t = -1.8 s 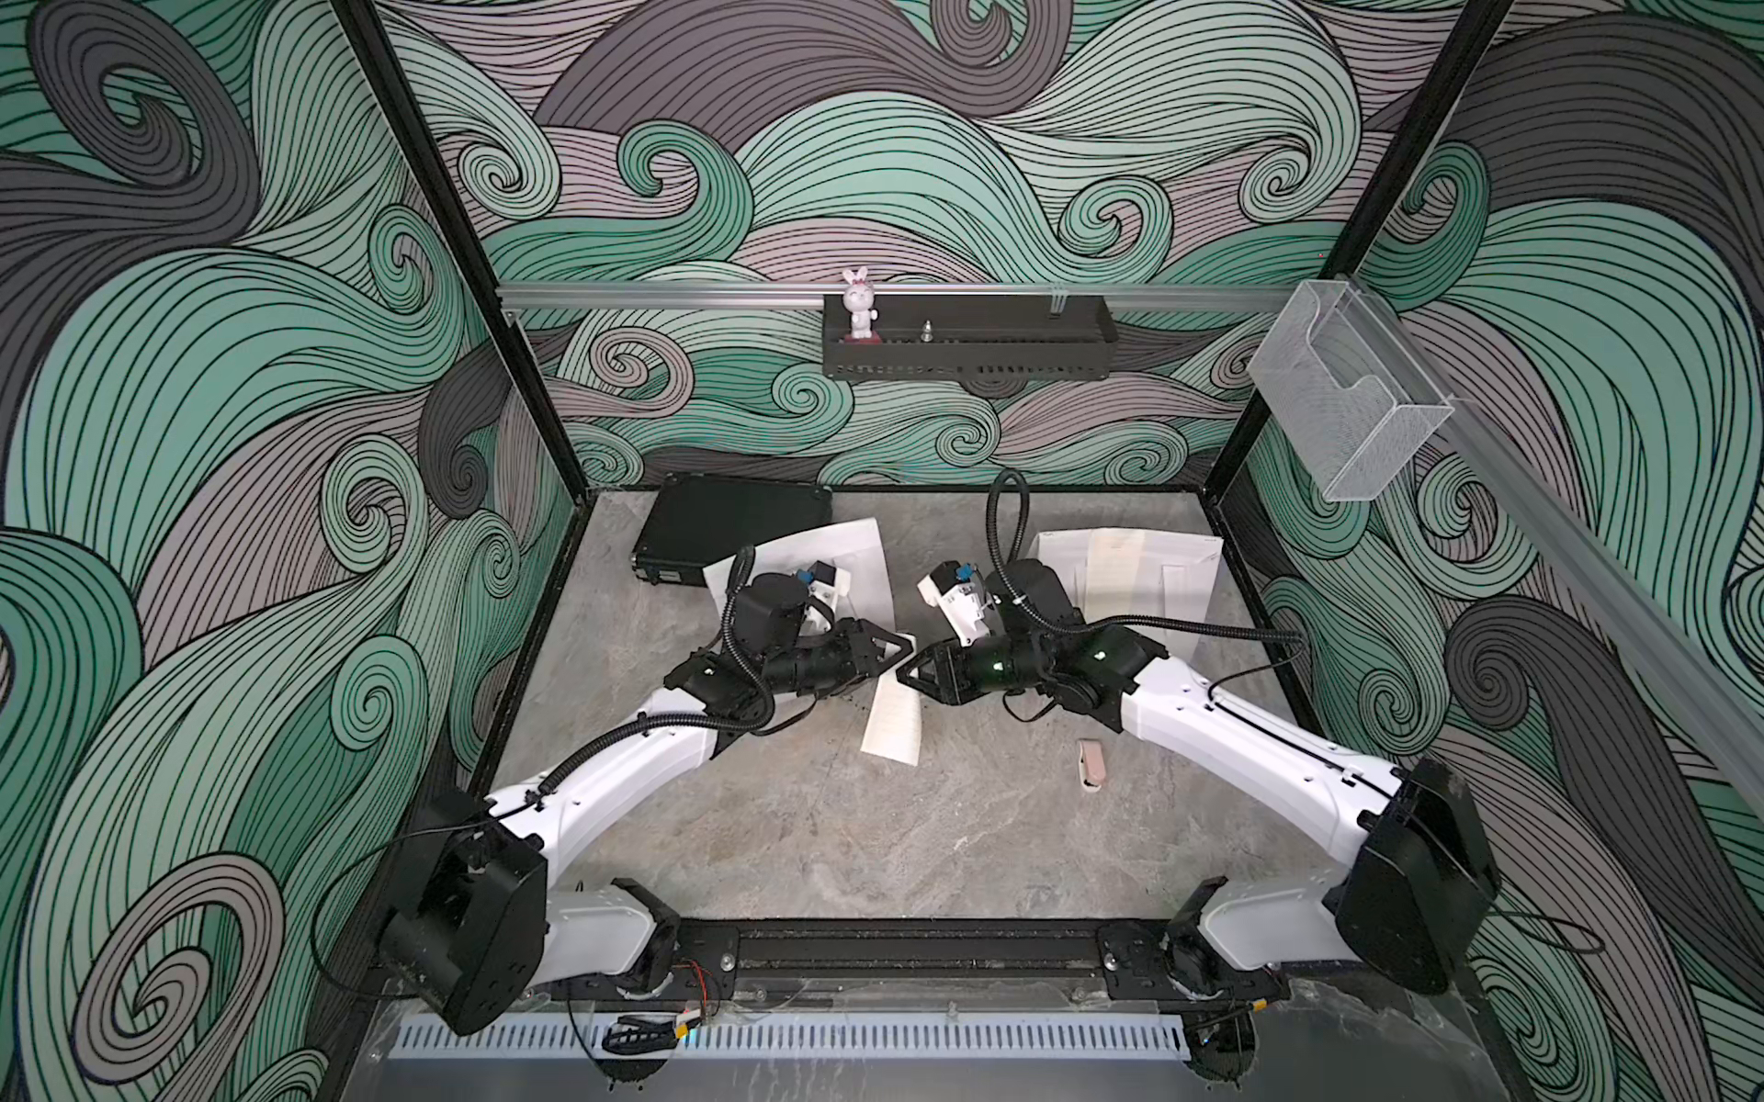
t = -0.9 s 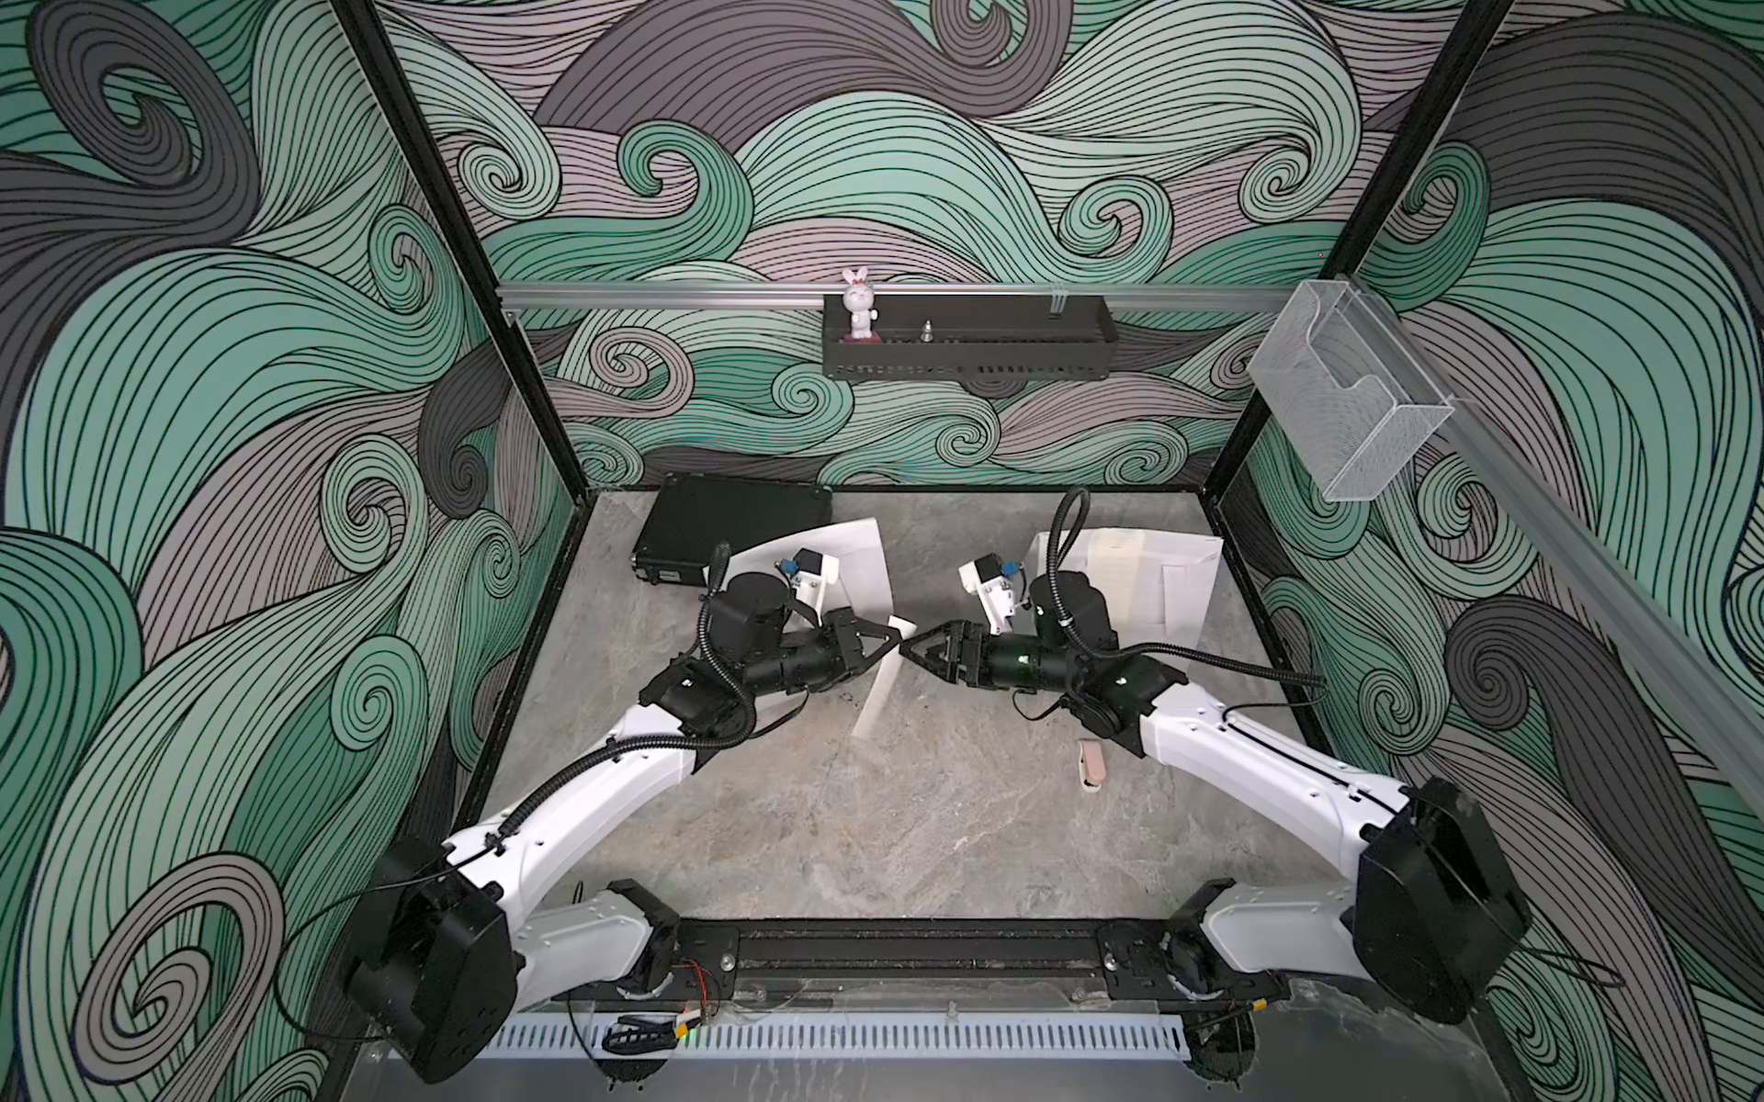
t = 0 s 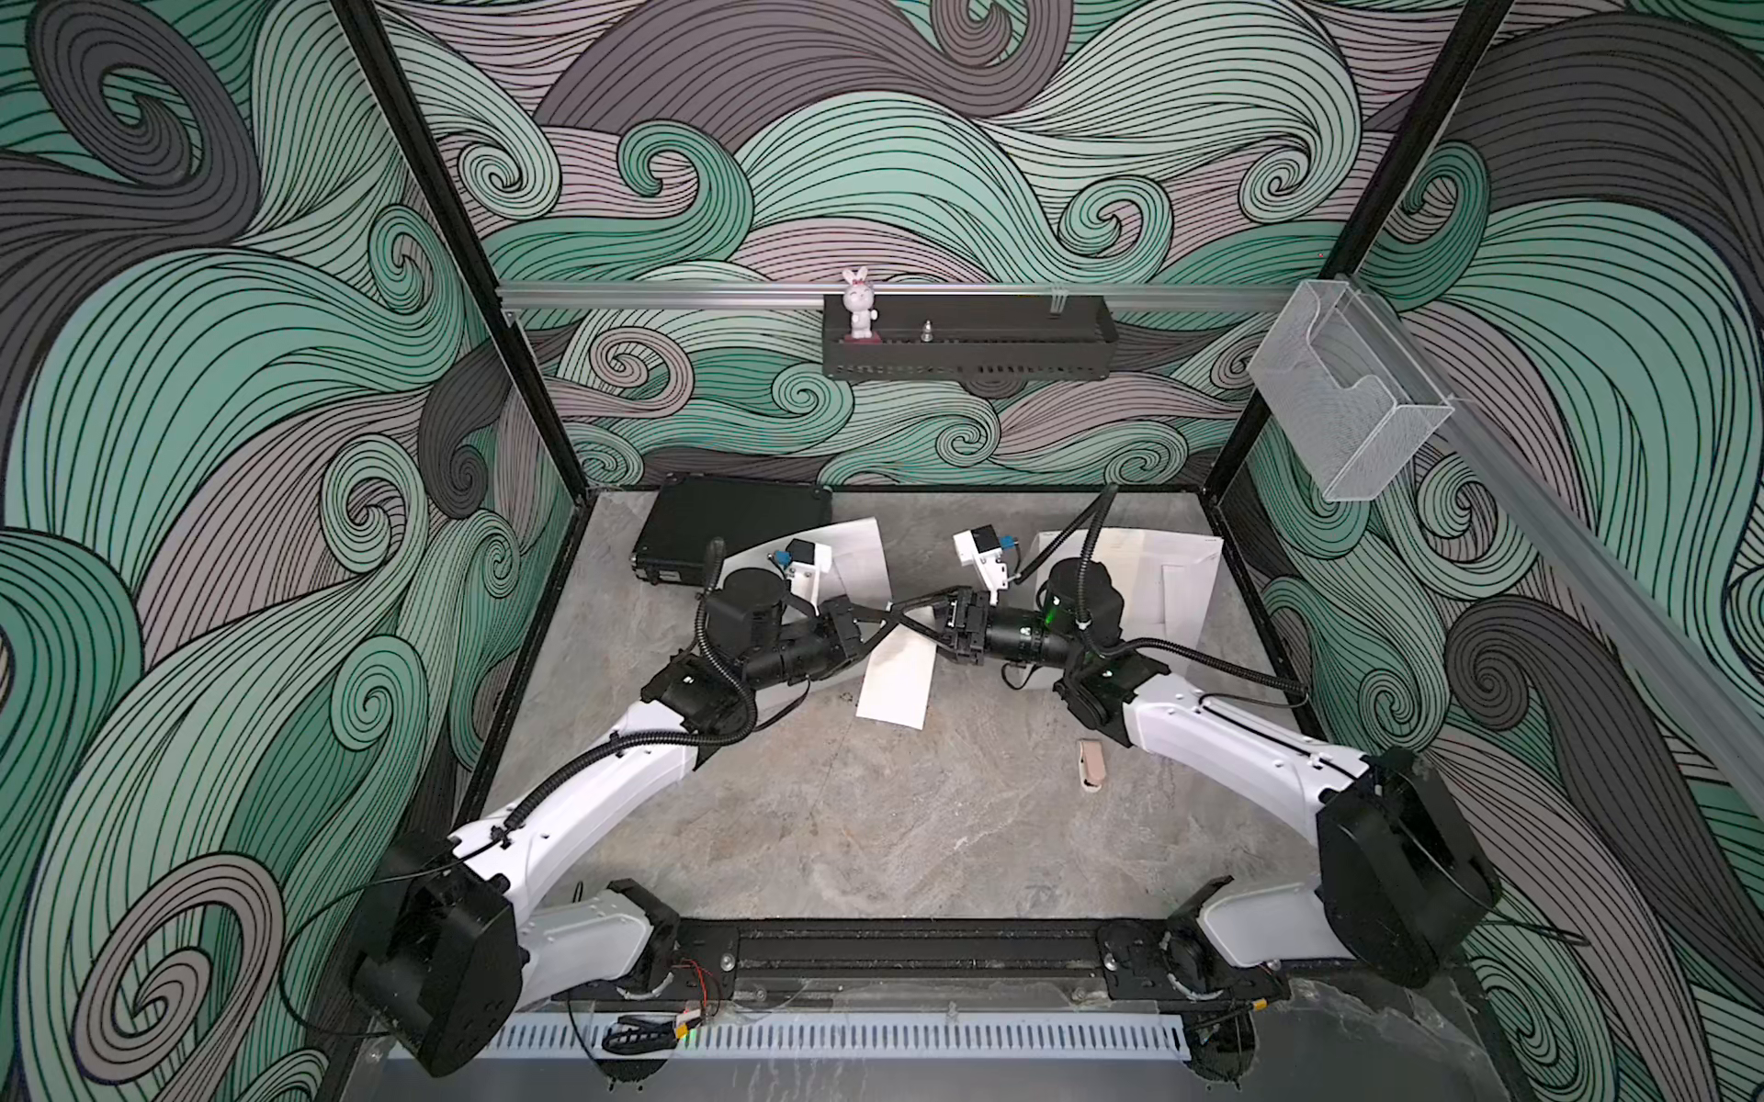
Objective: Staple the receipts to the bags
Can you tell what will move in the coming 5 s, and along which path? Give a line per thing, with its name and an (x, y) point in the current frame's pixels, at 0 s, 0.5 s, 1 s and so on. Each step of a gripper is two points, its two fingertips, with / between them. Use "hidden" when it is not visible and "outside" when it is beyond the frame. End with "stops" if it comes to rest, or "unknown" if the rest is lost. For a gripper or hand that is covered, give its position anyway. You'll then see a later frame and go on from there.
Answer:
cream paper receipt: (899, 669) (903, 669) (907, 669) (908, 665) (903, 654) (889, 645) (870, 636) (850, 627) stops
white paper bag: (805, 609) (806, 610) (807, 611) (809, 613) (814, 618) (818, 625) (821, 634) stops
robot's left gripper: (893, 621)/(894, 620) (877, 610)/(879, 608) (863, 621)/(878, 613) (768, 525)/(835, 526) (739, 550)/(794, 549) (780, 577)/(816, 575) (789, 578)/(819, 577) (797, 588)/(820, 586) stops
robot's right gripper: (892, 611)/(898, 622) (897, 620)/(901, 625) (907, 634)/(907, 634) (914, 634)/(914, 634) (908, 630)/(909, 630) (875, 609)/(875, 609) (847, 605)/(848, 605) (838, 597)/(839, 597) stops

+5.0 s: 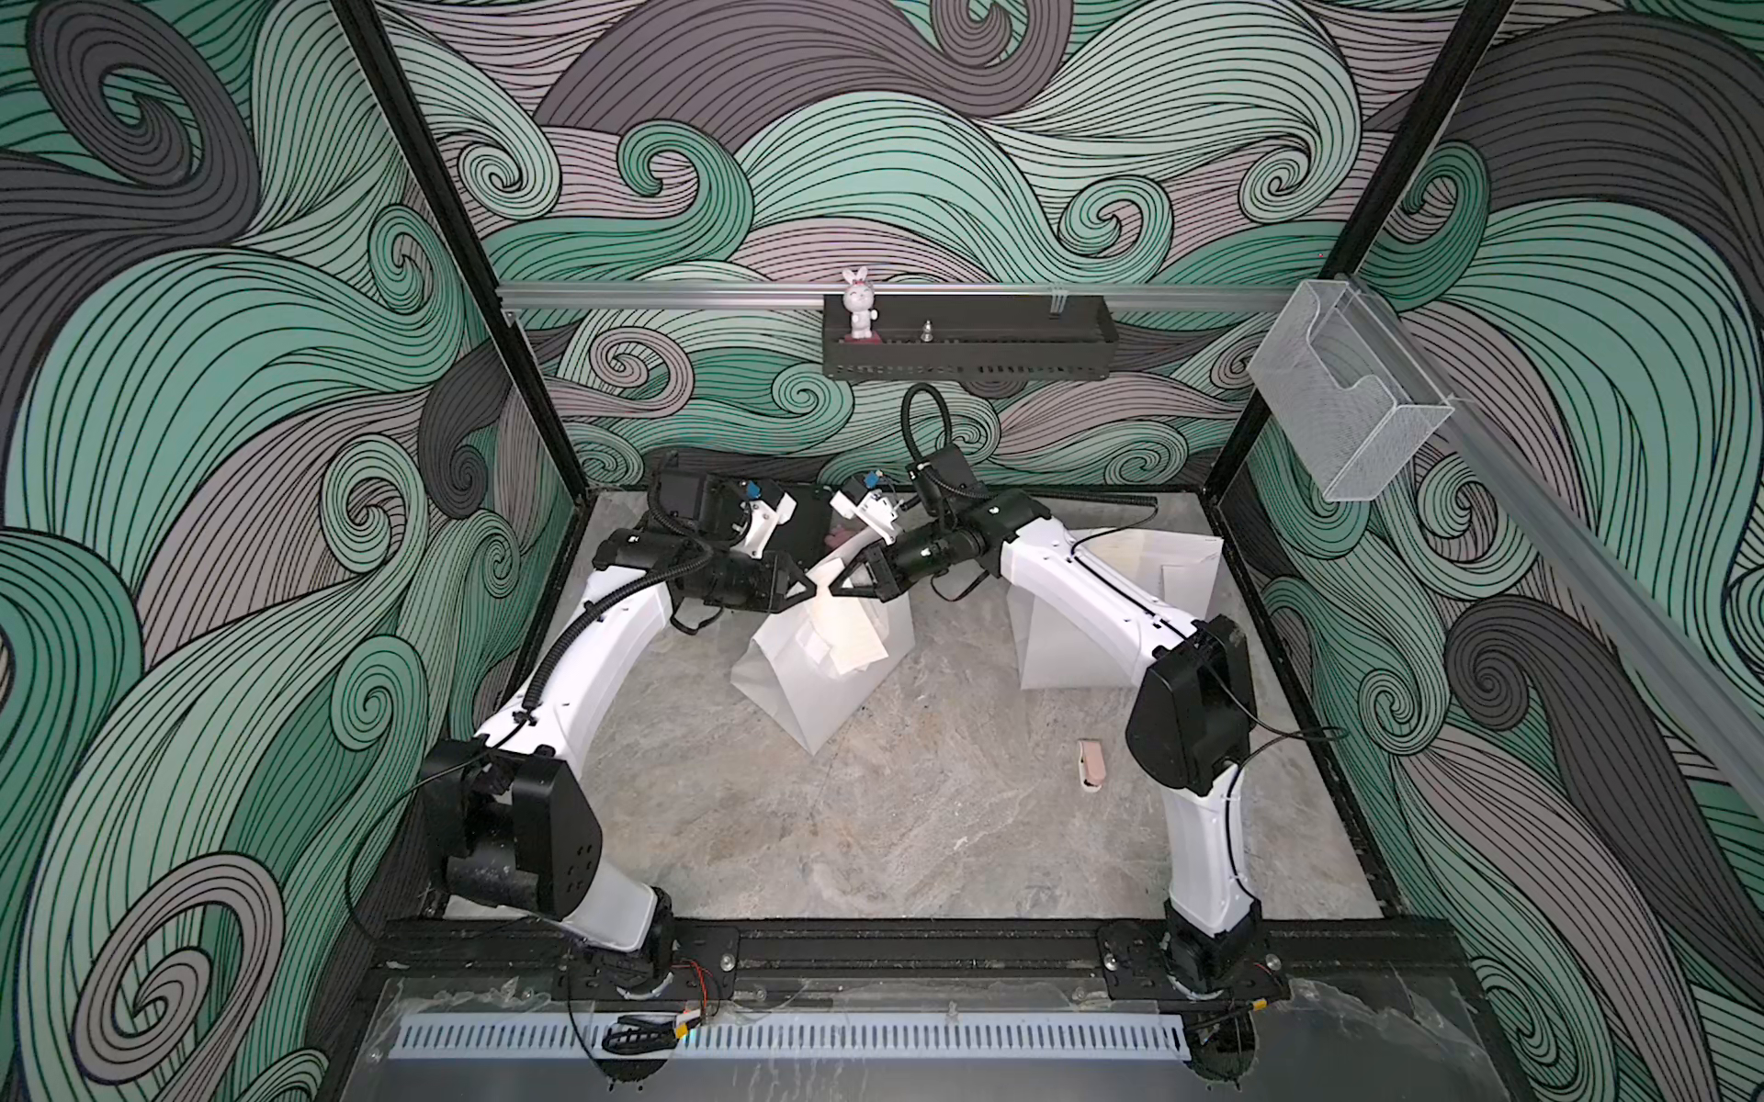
cream paper receipt: (846, 617) (852, 619) (878, 656) (896, 697) stops
white paper bag: (824, 645) (836, 655) (865, 685) (882, 721) (883, 734) stops
small pink stapler: (1092, 763) (1092, 763) (1092, 763) (1092, 763) (1092, 764) (1079, 756) (1013, 705) (948, 655) (892, 617) (878, 627) (884, 637)
robot's left gripper: (808, 591)/(816, 591) (811, 594)/(814, 594) (840, 619)/(843, 620) (862, 675)/(865, 676) (865, 684)/(868, 686) (867, 686)/(870, 688) (869, 681)/(871, 683) stops
robot's right gripper: (832, 589)/(833, 589) (828, 594)/(844, 584) (938, 634)/(966, 624) (1084, 740)/(1110, 742) (1084, 763)/(1113, 765) (1084, 766)/(1102, 767) (1071, 712)/(1086, 712) (955, 648)/(968, 642) (886, 635)/(900, 626) (874, 642)/(888, 632) (882, 649)/(896, 640)

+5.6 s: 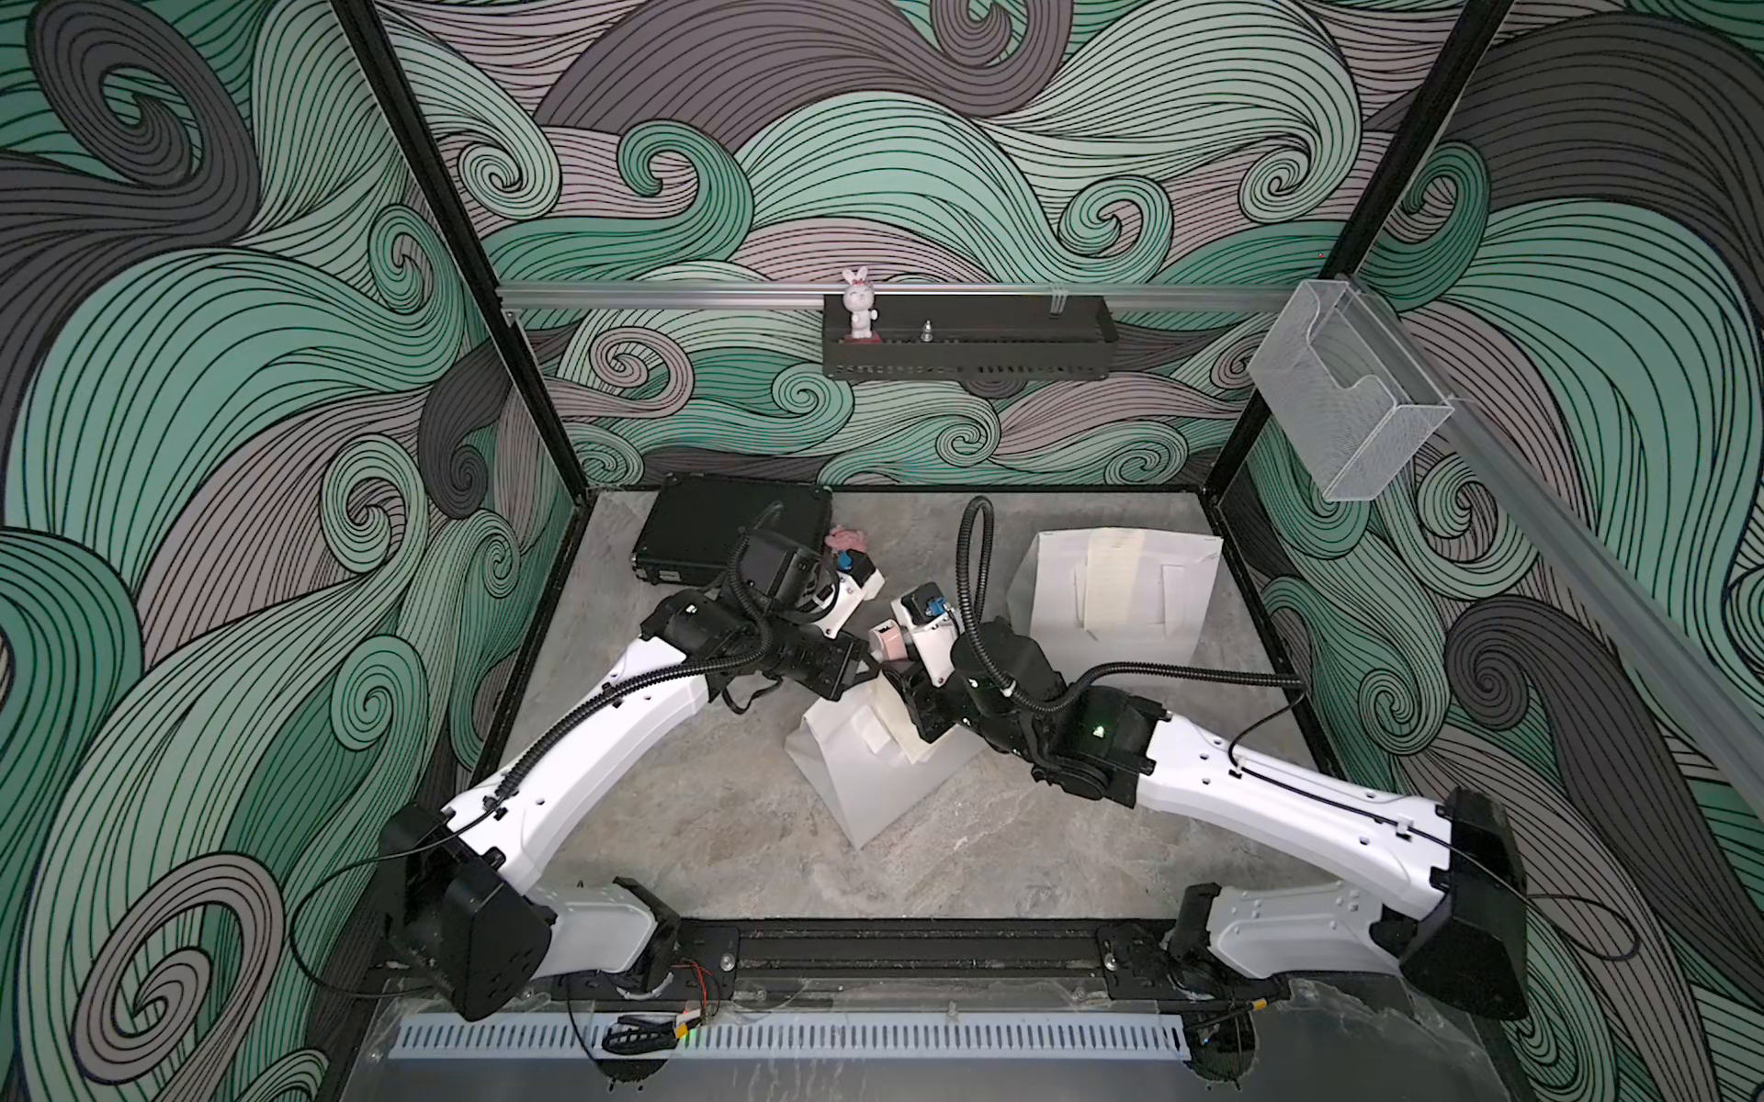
cream paper receipt: (899, 708) (901, 712) (905, 717) (905, 720) (902, 723) (898, 722) (896, 708) (897, 707) (909, 703) (940, 645) (944, 596)
white paper bag: (885, 736) (889, 732) (896, 727) (897, 726) (893, 728) (890, 728) (890, 716) (891, 716) (901, 716) (929, 665) (927, 620)
small pink stapler: (890, 647) (894, 655) (899, 665) (901, 670) (900, 671) (899, 670) (899, 655) (901, 651) (922, 632) (1018, 663) (1033, 739)
robot's left gripper: (874, 670)/(877, 671) (876, 671)/(878, 674) (880, 675)/(882, 678) (883, 678)/(884, 681) (881, 684)/(882, 687) (879, 674)/(881, 677) (880, 664)/(882, 667) (881, 663)/(883, 666) (889, 658)/(891, 661) (916, 611)/(918, 613) (915, 552)/(922, 561)
robot's right gripper: (883, 667)/(905, 651) (923, 666)/(963, 623) (901, 666)/(911, 618) (893, 681)/(891, 640) (892, 677)/(891, 669) (914, 657)/(926, 625) (916, 686)/(941, 664) (889, 670)/(912, 653) (914, 644)/(926, 637) (1029, 636)/(1044, 633) (1030, 758)/(1042, 756)

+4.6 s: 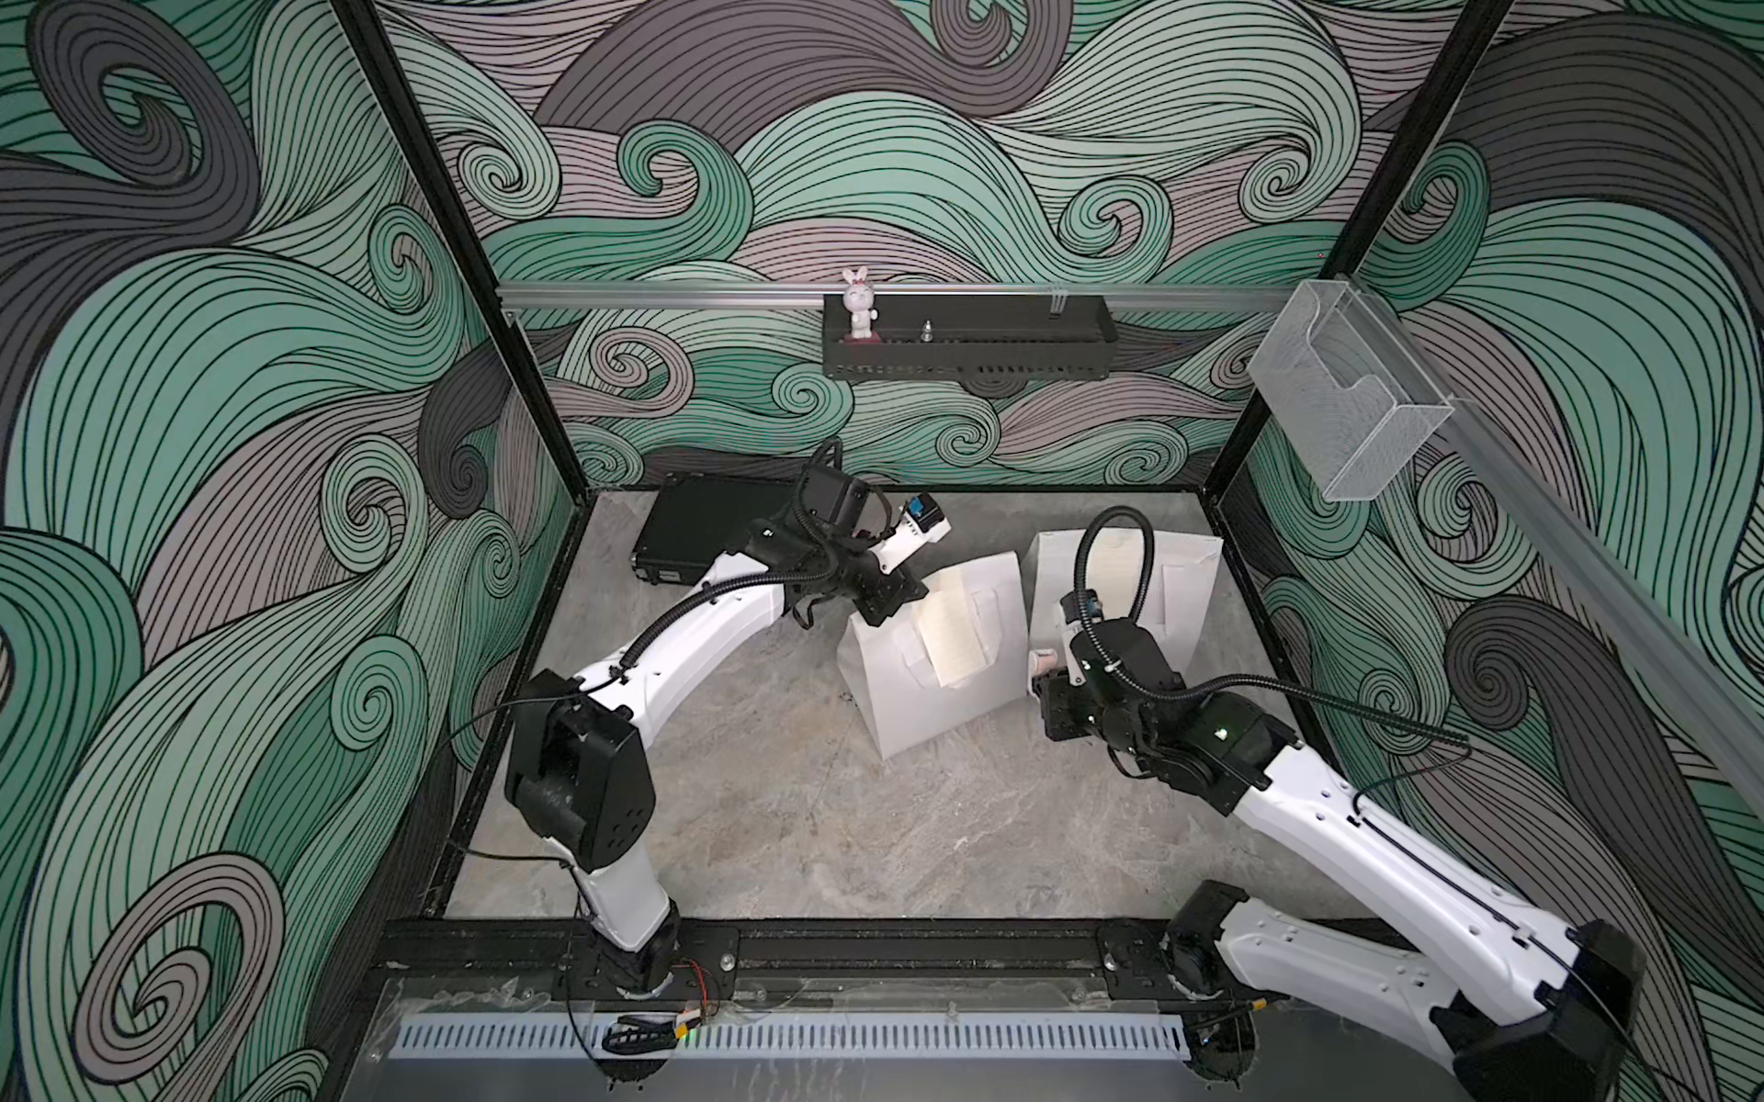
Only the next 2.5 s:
cream paper receipt: (948, 628) (943, 584) stops
white paper bag: (937, 650) (923, 609) stops
small pink stapler: (1045, 672) (1028, 763) stops
robot's left gripper: (921, 589)/(923, 592) (909, 542)/(929, 567) (824, 528)/(877, 571) (628, 663)/(704, 662) (622, 654)/(691, 644) (639, 649)/(706, 641)
robot's right gripper: (1038, 681)/(1051, 679) (1025, 765)/(1037, 763) (1004, 763)/(1039, 757) (1068, 649)/(1142, 647) (1093, 648)/(1162, 642) (1093, 633)/(1160, 634)

